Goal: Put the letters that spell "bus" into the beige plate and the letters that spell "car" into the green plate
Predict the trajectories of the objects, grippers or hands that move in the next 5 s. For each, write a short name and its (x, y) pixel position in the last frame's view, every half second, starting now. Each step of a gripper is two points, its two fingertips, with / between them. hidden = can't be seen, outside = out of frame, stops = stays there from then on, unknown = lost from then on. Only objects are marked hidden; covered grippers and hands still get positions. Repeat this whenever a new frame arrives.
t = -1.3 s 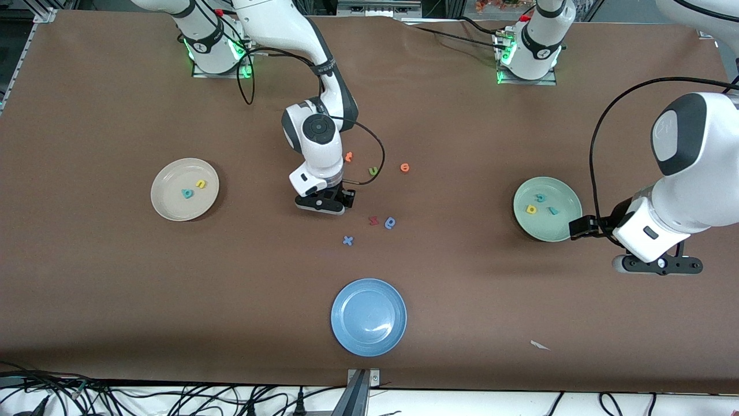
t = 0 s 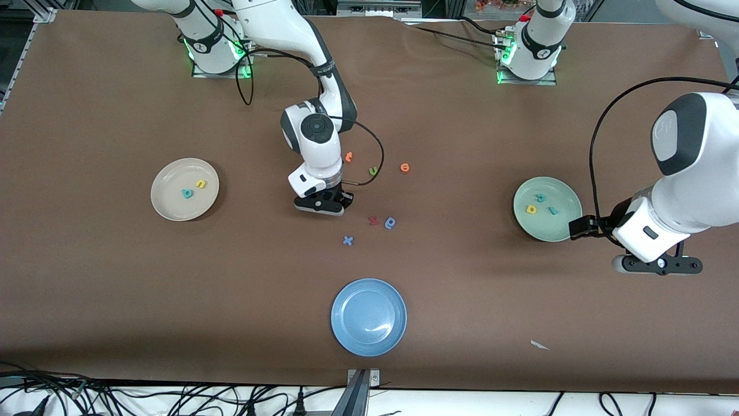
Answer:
robot's right gripper: (327, 211)/(335, 213) (315, 211)/(324, 212) (278, 211)/(288, 211) (227, 212)/(237, 210) (189, 206)/(198, 202) (178, 201)/(186, 198) (172, 204)/(195, 195) (168, 205)/(197, 195) (173, 207)/(203, 201) (160, 210)/(194, 205) (143, 209)/(179, 206)

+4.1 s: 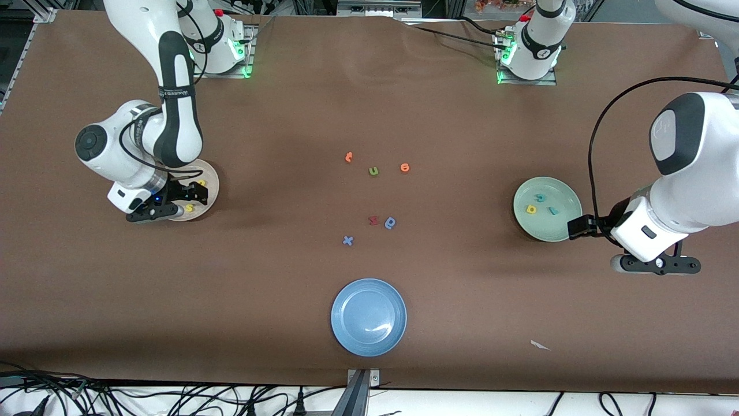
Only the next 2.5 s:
robot's right gripper: (174, 207)/(204, 202) (157, 210)/(191, 205) (143, 210)/(180, 206) (110, 195)/(151, 191) (79, 160)/(123, 155) (71, 140)/(116, 135)

